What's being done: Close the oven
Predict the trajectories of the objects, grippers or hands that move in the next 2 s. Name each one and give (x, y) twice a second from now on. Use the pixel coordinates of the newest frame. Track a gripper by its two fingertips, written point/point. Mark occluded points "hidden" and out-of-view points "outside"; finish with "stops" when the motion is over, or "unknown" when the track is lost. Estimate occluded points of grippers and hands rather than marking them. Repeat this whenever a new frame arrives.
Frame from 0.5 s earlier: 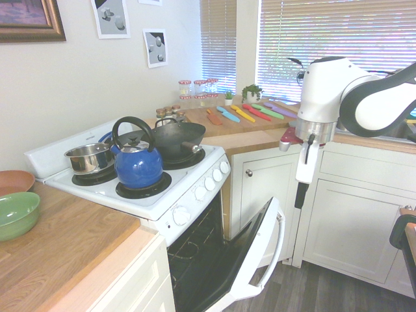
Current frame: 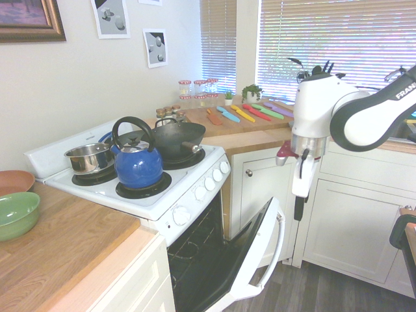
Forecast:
white oven door: (238, 265) (238, 265) (236, 266) (226, 268) (216, 270)
robot gripper: (297, 220)/(299, 218) (286, 249)/(287, 247) (272, 271)/(274, 268) (253, 262)/(255, 259) (234, 253)/(236, 250)

